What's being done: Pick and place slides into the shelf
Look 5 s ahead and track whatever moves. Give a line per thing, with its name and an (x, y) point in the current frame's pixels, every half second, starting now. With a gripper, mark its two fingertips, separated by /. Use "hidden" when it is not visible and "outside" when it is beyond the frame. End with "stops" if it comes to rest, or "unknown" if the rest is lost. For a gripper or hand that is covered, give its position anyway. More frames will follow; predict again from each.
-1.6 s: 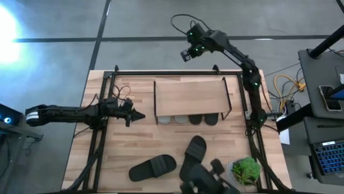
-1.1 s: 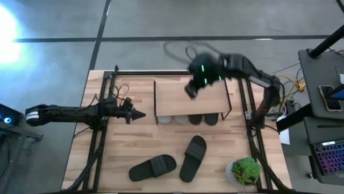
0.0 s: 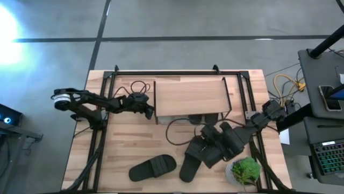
black slide sandal: (193, 158) (193, 158) (193, 158) (193, 158) (193, 158) (193, 158) (193, 158) (193, 158) (193, 158) (193, 152) (193, 133)
robot's left gripper: (156, 108)/(156, 108) (157, 101)/(157, 101) (152, 112)/(152, 112) (141, 117)/(141, 117) (138, 120)/(138, 120) stops
robot's right gripper: (206, 137)/(206, 137) (208, 139)/(208, 139) (209, 152)/(209, 152) (194, 170)/(194, 170) (191, 190)/(194, 183) (193, 175)/(198, 169) (192, 167)/(197, 161) (189, 160)/(191, 155) (191, 155)/(194, 150) (196, 145)/(197, 142) (187, 146)/(187, 146)

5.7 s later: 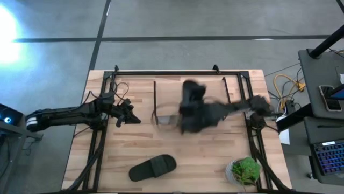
black slide sandal: (191, 105) (200, 97) stops
robot's left gripper: (140, 122)/(140, 122) (140, 121)/(140, 121) (141, 120)/(141, 120) (142, 120)/(142, 120) (142, 120)/(142, 120) (142, 119)/(142, 119) (138, 125)/(138, 126) (139, 139)/(139, 140) (153, 161)/(156, 160) (152, 175)/(156, 174) (153, 169)/(158, 168)
robot's right gripper: (190, 96)/(190, 95) (194, 85)/(194, 84) (196, 84)/(196, 84) (196, 87)/(196, 85) (199, 89)/(200, 84) (203, 105)/(203, 99) (197, 132)/(201, 126) (218, 148)/(225, 146) (227, 152)/(234, 148) (230, 148)/(237, 142) (232, 141)/(238, 136)

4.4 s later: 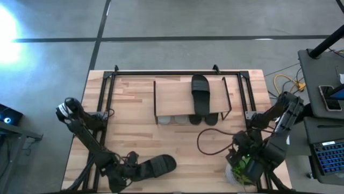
black slide sandal: (153, 168) (153, 168) (156, 163) (163, 141) (169, 99) (182, 91) (182, 92) (182, 94) (182, 97) stops
robot's left gripper: (150, 174)/(155, 174) (153, 173)/(158, 172) (160, 159)/(163, 159) (167, 146)/(167, 146) (160, 87)/(160, 87) (181, 83)/(181, 83) (179, 82)/(179, 81) (180, 86)/(181, 83) (184, 91)/(186, 87) (185, 95)/(189, 93) (170, 97)/(175, 98)
robot's right gripper: (229, 149)/(236, 144) (233, 142)/(239, 137) (232, 139)/(238, 134) (230, 136)/(236, 130) (228, 127)/(234, 122) (222, 115)/(225, 112) (219, 113)/(220, 111) (213, 111)/(214, 110) (202, 114)/(202, 114) (194, 108)/(194, 108) (197, 104)/(197, 104)

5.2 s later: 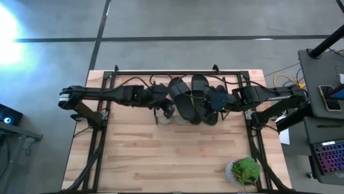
robot's left gripper: (173, 101)/(173, 101) (167, 99)/(167, 99) (169, 93)/(169, 93) (173, 90)/(173, 90) (173, 82)/(173, 82) (169, 83)/(169, 83) (171, 85)/(171, 85) (177, 83)/(177, 83) (172, 82)/(172, 82) (169, 84)/(169, 84) (169, 84)/(169, 84)
robot's right gripper: (199, 104)/(199, 104) (203, 103)/(203, 103) (207, 98)/(207, 97) (210, 96)/(210, 96) (222, 96)/(222, 96) (224, 91)/(224, 91) (222, 87)/(222, 87) (224, 85)/(224, 85) (223, 90)/(223, 90) (216, 92)/(216, 92) (218, 90)/(218, 90)

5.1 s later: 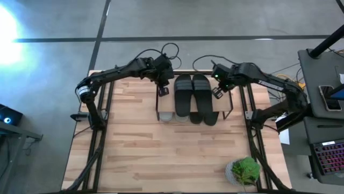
robot's left gripper: (168, 83)/(168, 83) (163, 78)/(163, 78) (160, 82)/(160, 82) (168, 112)/(168, 112) (168, 111)/(168, 111) (164, 107)/(164, 107) (159, 110)/(159, 110) (154, 112)/(154, 112) stops
robot's right gripper: (222, 87)/(222, 87) (240, 90)/(240, 90) (243, 104)/(243, 104) (242, 129)/(242, 129) (224, 128)/(224, 128) (220, 135)/(220, 135) (210, 136)/(210, 136) (204, 129)/(204, 129) (203, 122)/(203, 122) (206, 122)/(206, 122) (203, 125)/(203, 125)

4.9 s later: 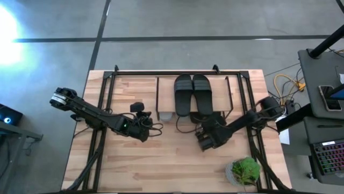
robot's left gripper: (152, 112)/(152, 112) (163, 118)/(163, 118) (164, 117)/(164, 117) (164, 126)/(164, 126) (165, 126)/(165, 126) (165, 131)/(165, 131) (159, 130)/(159, 130) (155, 126)/(155, 126) stops
robot's right gripper: (206, 123)/(206, 123) (200, 135)/(200, 135) (214, 117)/(214, 117) (206, 133)/(206, 133) (204, 134)/(204, 134) (194, 140)/(194, 140) (193, 138)/(193, 138) (189, 125)/(189, 125) (189, 121)/(189, 121) (198, 133)/(198, 133) (194, 133)/(194, 133)

